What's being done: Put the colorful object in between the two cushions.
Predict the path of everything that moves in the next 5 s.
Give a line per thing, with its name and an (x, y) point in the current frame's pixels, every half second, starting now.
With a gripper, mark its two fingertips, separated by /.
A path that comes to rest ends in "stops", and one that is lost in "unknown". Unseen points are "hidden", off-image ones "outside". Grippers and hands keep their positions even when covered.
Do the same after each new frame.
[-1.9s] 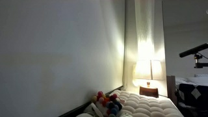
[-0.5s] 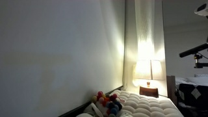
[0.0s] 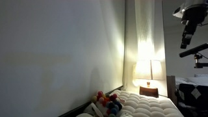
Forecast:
gripper: (183, 48)/(186, 45) (169, 55)/(167, 52) (162, 66)/(156, 68) (159, 72)/(152, 75) (159, 71)/(152, 75) (153, 72)/(152, 79) (142, 76)/(144, 82) (139, 78)/(143, 83) (135, 82)/(140, 88) (126, 82)/(131, 88) (126, 87)/(132, 92)

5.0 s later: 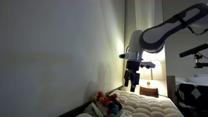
colorful felt ball garland: (108, 103) (108, 103) (108, 103) (108, 103) (108, 103) (108, 103) (108, 103) (108, 103) (108, 103) (107, 102) (106, 99)
gripper: (126, 87)/(132, 92) (121, 89)/(128, 95) (117, 94)/(125, 101) (117, 95)/(124, 102) (115, 93)/(123, 100) (112, 94)/(121, 100) (112, 95)/(122, 101) (115, 99)/(119, 102) (117, 99)/(117, 99) (107, 86)/(107, 86) (97, 72)/(97, 72)

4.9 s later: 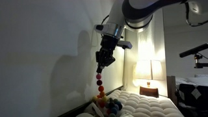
colorful felt ball garland: (106, 99) (102, 97) (92, 85) (104, 72) (121, 72) (143, 78) (146, 80) (146, 79) (140, 72) (134, 69) (128, 69)
gripper: (98, 73)/(98, 73) (90, 67)/(90, 67) (86, 36)/(86, 36) outside outside outside outside outside outside outside outside

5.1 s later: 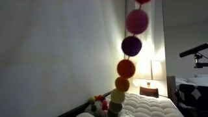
colorful felt ball garland: (126, 68) (155, 77) (162, 107) (172, 90) (95, 110) stops
gripper: outside outside outside outside outside outside outside outside outside outside (129, 21)/(134, 24)

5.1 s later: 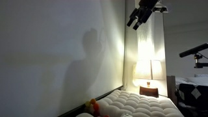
gripper: (128, 25)/(134, 29) (128, 36)/(139, 36) (128, 43)/(140, 43) (129, 48)/(142, 49) (129, 69)/(143, 71) (127, 85)/(143, 90) (128, 99)/(147, 104) (129, 110)/(151, 112) (129, 116)/outside outside outside

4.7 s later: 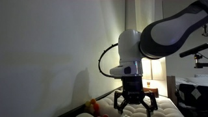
gripper: outside outside (124, 107)/(142, 108) (123, 107)/(141, 108) (122, 116)/(142, 116) (121, 115)/(141, 115) (123, 106)/(141, 107) (129, 102)/(145, 103) (131, 103)/(147, 103) (129, 107)/(144, 109) (128, 98)/(140, 101)

